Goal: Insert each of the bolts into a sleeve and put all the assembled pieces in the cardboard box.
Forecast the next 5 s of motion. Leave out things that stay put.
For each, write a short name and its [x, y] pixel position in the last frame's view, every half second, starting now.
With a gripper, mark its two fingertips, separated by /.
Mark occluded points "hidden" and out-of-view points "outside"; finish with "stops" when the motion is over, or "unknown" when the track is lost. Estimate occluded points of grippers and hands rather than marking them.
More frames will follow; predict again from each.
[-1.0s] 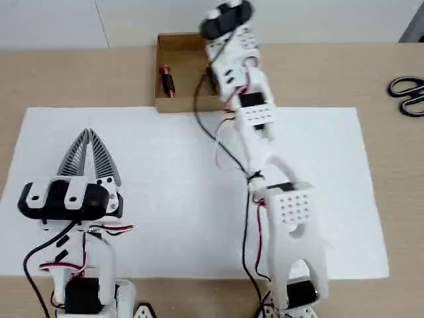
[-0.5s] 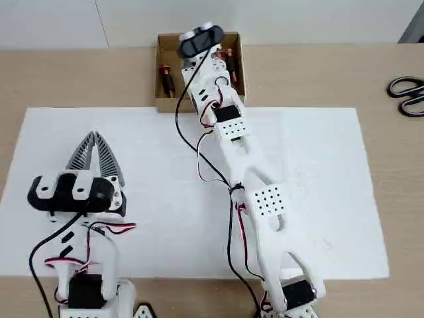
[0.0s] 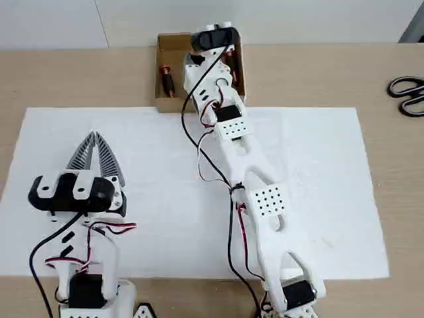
left gripper: [93, 131]/[97, 132] [93, 132]/[97, 132] [95, 134]/[99, 134] [104, 144]/[108, 144] [111, 160]/[115, 160] [116, 173]/[120, 173] stops
right gripper: [190, 56]/[208, 60] [188, 56]/[207, 61] [202, 69]/[218, 72] [215, 104]/[230, 103] [242, 159]/[256, 155] [261, 195]/[273, 191] [277, 203]/[287, 201] [289, 205]/[297, 203] [294, 206]/[301, 205] stops

